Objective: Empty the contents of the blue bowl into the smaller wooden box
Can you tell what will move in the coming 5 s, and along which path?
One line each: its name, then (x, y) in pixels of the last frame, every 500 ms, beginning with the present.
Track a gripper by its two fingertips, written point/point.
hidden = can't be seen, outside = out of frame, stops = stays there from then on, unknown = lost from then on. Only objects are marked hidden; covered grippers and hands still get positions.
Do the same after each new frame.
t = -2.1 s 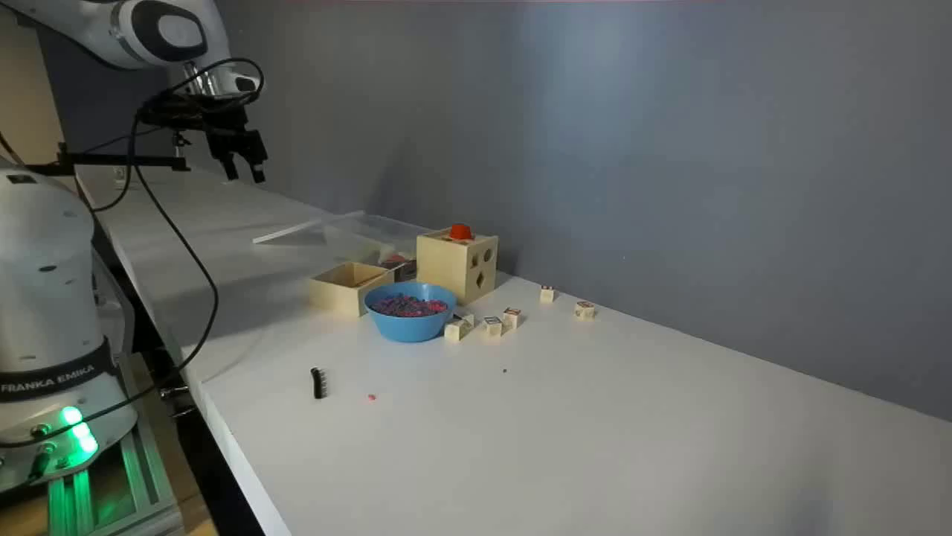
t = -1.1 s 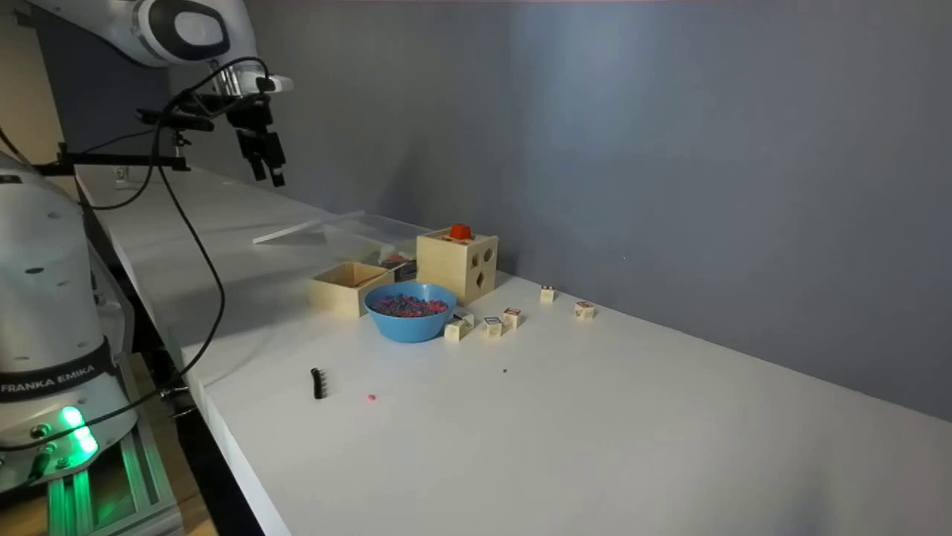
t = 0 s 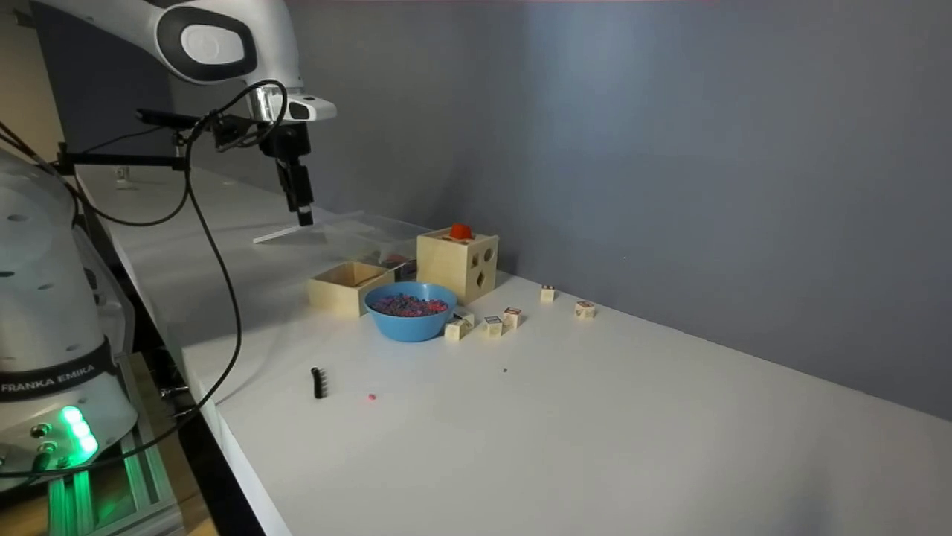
gripper: (308, 224)/(298, 211) (341, 235)/(328, 209) (354, 268)/(346, 231) (368, 277)/(363, 241) (412, 309)/(413, 270) (427, 298)/(422, 260) (438, 309)/(433, 272) (442, 315)/(433, 280) (434, 328)/(425, 298) (435, 328)/(431, 315) (431, 322)/(431, 320)

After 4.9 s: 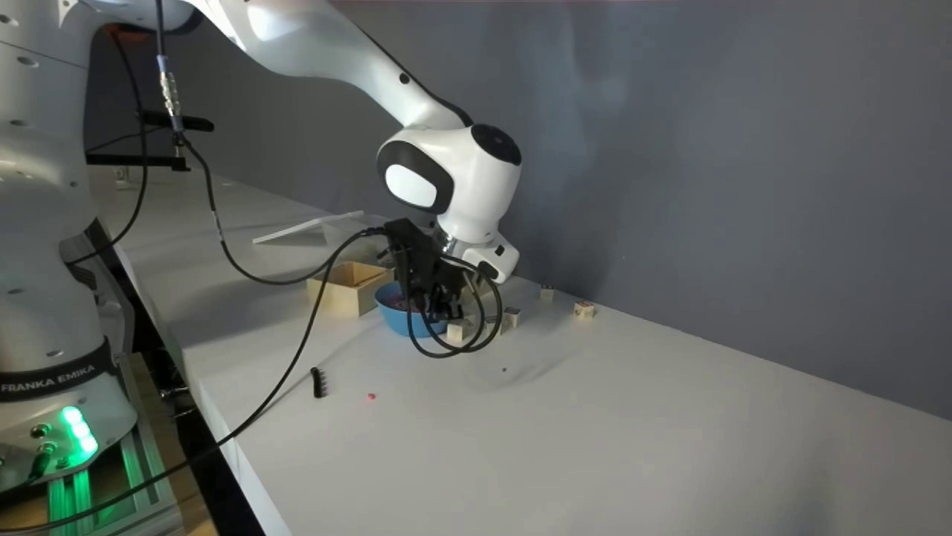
blue bowl: (418, 308) (411, 312) (408, 289) (400, 267) (394, 252) (385, 262) (381, 263) (370, 243) (357, 233) (361, 230) (380, 233)
gripper: (431, 322)/(431, 319) (432, 316)/(431, 314) (431, 280)/(429, 279) (421, 248)/(419, 247) (410, 239)/(409, 238) (403, 251)/(402, 251) (399, 243)/(398, 243) (390, 215)/(389, 216) (378, 202)/(377, 203) (381, 196)/(380, 197) (399, 199)/(398, 200)

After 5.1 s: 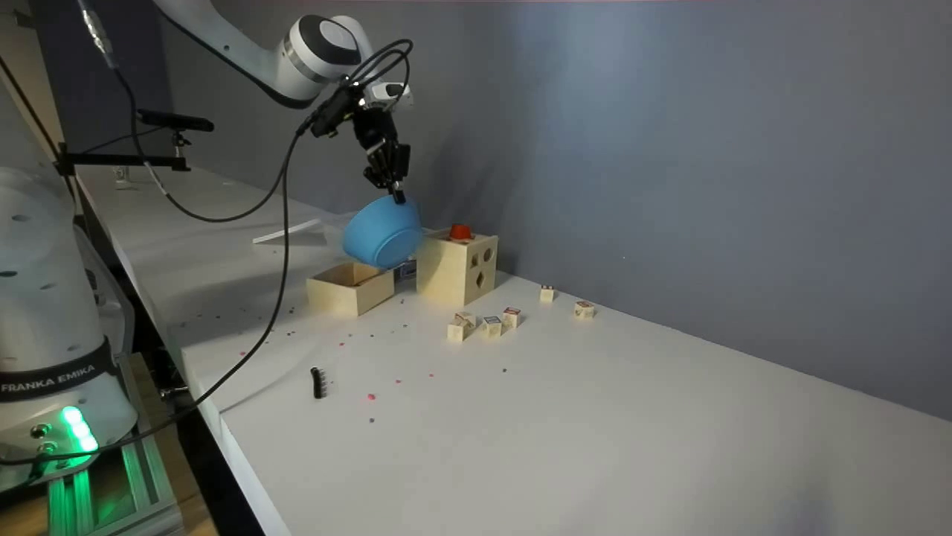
blue bowl: (382, 234) (379, 242) (377, 246) (377, 248) (367, 247) (351, 236) (339, 217) (356, 212) (369, 210) (363, 208) (354, 205)
small colourful beads: hidden hidden hidden hidden hidden hidden (314, 288) (295, 305) (288, 311) stops
gripper: (402, 201)/(400, 202) (398, 213)/(397, 214) (398, 214)/(397, 215) (398, 214)/(397, 215) (391, 218)/(390, 219) (365, 206)/(364, 207) (355, 177)/(354, 179) (374, 173)/(373, 175) (387, 174)/(386, 176) (381, 172)/(380, 174) (373, 170)/(372, 171)

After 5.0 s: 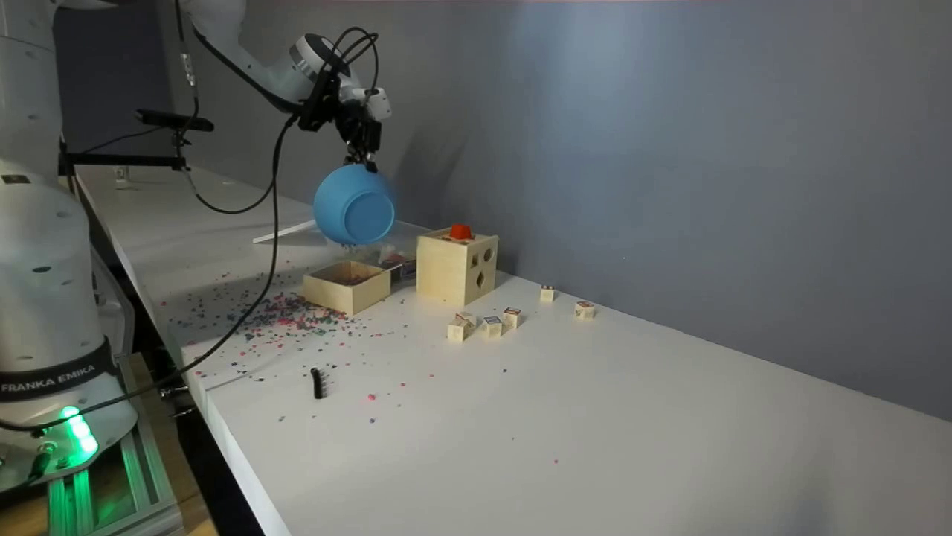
blue bowl: (354, 205) (344, 201) (351, 203) (378, 224) (384, 237) (377, 242) (374, 249) (387, 255) (392, 280) (391, 294) (395, 314)
gripper: (373, 170)/(372, 171) (364, 164)/(363, 166) (371, 167)/(370, 169) (397, 193)/(396, 194) (399, 208)/(398, 209) (388, 220)/(387, 220) (378, 231)/(378, 231) (384, 239)/(384, 239) (376, 275)/(377, 274) (368, 289)/(370, 288) (366, 312)/(368, 310)

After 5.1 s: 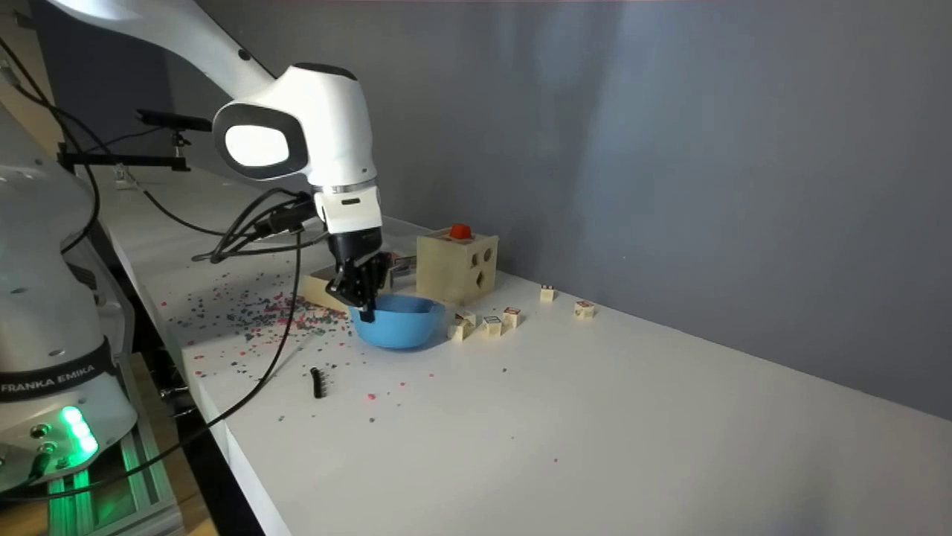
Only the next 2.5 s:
blue bowl: (397, 322) (433, 326) (478, 323) (501, 317) (515, 316) (511, 322)
gripper: (369, 319)/(371, 317) (396, 327)/(398, 325) (441, 322)/(443, 321) (475, 313)/(477, 312) (486, 315)/(489, 312) (463, 338)/(484, 324)

